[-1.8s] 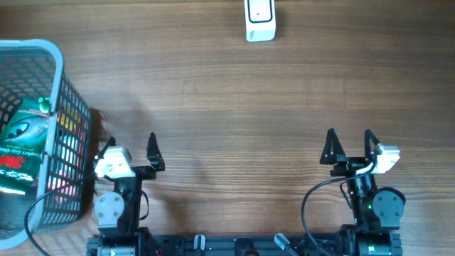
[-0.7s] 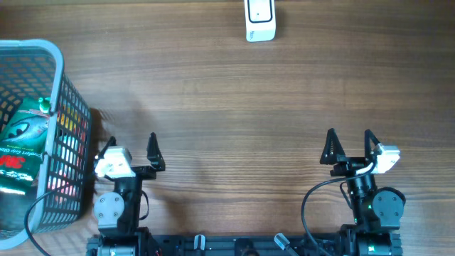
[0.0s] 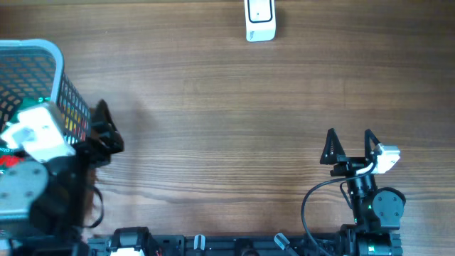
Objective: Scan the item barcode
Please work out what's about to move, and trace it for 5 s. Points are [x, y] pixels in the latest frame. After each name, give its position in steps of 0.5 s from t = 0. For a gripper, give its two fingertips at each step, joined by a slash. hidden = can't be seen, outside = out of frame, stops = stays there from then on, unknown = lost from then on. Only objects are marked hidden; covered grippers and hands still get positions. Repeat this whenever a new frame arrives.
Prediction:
green glove package: [23, 146] [23, 146] [23, 146] [23, 146] hidden hidden [85, 90] [187, 121] [224, 120] [189, 113] [193, 106]
robot's left gripper: [51, 116]/[103, 103] [15, 128]/[56, 92] outside [8, 197]/[7, 158] [24, 143]/[24, 142] outside [93, 129]/[93, 129] [176, 129]/[176, 129] [222, 137]/[226, 135] [172, 109]/[208, 101] [226, 116]/[262, 128]

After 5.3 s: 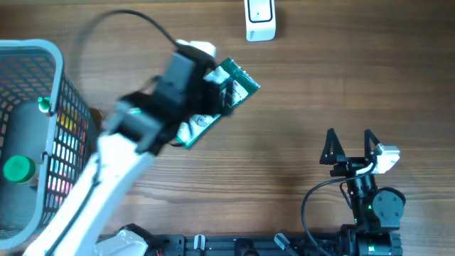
small jar with green lid: [22, 171] [22, 171] [22, 171] [22, 171] [21, 171] [20, 173] [17, 158] [9, 121] [1, 84] [196, 96] hidden
robot's left gripper: [191, 86]/[232, 91] outside [12, 193]/[16, 156] [23, 192]/[26, 158] [13, 197]/[22, 162] outside/[20, 163] outside/[17, 169] [2, 196]/[16, 170] outside [207, 85]/[235, 85] [225, 117]/[257, 121]

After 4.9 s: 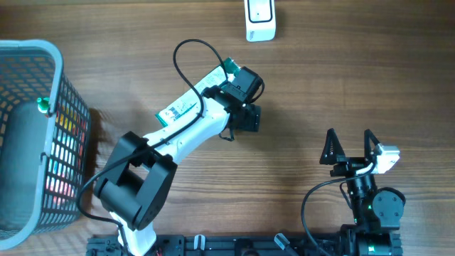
red sauce bottle with yellow label and green cap: [61, 118] [61, 118] [61, 118] [58, 117] [36, 107] [14, 98] [191, 76] [257, 103] [265, 109] stops
robot's left gripper: [228, 117]/[254, 120] [147, 54]/[195, 49] outside [18, 122]/[42, 87] [53, 126]/[66, 109] outside/[9, 93] [160, 70]/[180, 61] [260, 99]/[279, 102] [214, 68]/[256, 76] outside [38, 181]/[41, 151]

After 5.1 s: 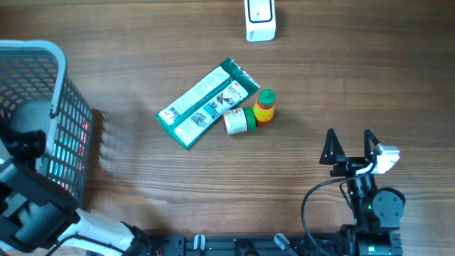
small red and white box: [60, 187] [44, 178] [12, 161] hidden [208, 139] [211, 135] stops
light teal wipes packet: [67, 156] [66, 157] [65, 159] hidden [65, 159] hidden [65, 159] [65, 159] [62, 158] [60, 151] [101, 103]
robot's left gripper: [45, 185]/[48, 156] [60, 183]/[60, 183] [33, 112]/[33, 112] [181, 122]/[182, 122] [209, 138]/[217, 117] [26, 112]/[29, 62] [21, 185]/[13, 147] [60, 192]/[57, 158] [62, 186]/[59, 159] [38, 162]/[38, 162] outside

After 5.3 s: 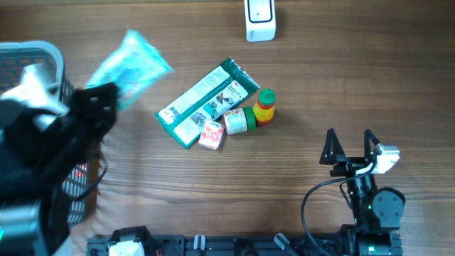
light teal wipes packet: [128, 71] [235, 127] [256, 142] [256, 146] stops
thin red stick sachet: [81, 149] [81, 149] hidden hidden hidden [81, 149] [80, 150] [74, 155] [63, 167] [63, 168] [59, 169]
robot's left gripper: [113, 87]/[113, 86] [245, 128]/[245, 128] [239, 137]/[260, 137] [53, 92]/[80, 55] [39, 149]/[7, 122] [56, 135]/[55, 135] [72, 133]/[71, 132] [77, 143]/[77, 143] [27, 154]/[24, 137] [33, 168]/[55, 135] [59, 179]/[78, 158]

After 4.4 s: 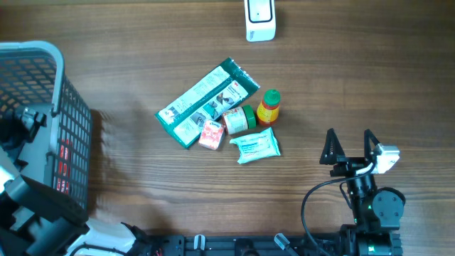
thin red stick sachet: [63, 167] [63, 169] [43, 167] [130, 132] [199, 109] [199, 133] [194, 134] stops
robot's left gripper: [27, 162]/[46, 127] [57, 181]/[80, 155] [43, 163]/[43, 162] [93, 58]/[93, 57] [204, 109]/[204, 109] [190, 126]/[221, 127] [141, 161]/[181, 165] [134, 167]/[175, 172] stops
robot's right gripper: [331, 130]/[365, 130] [331, 130]/[365, 130] [331, 130]/[365, 130] [331, 130]/[365, 130] [331, 130]/[365, 130] [331, 130]/[365, 130] [331, 130]/[365, 130] [332, 129]/[358, 131] [340, 104]/[364, 115] [288, 70]/[315, 90] [265, 96]/[282, 102]

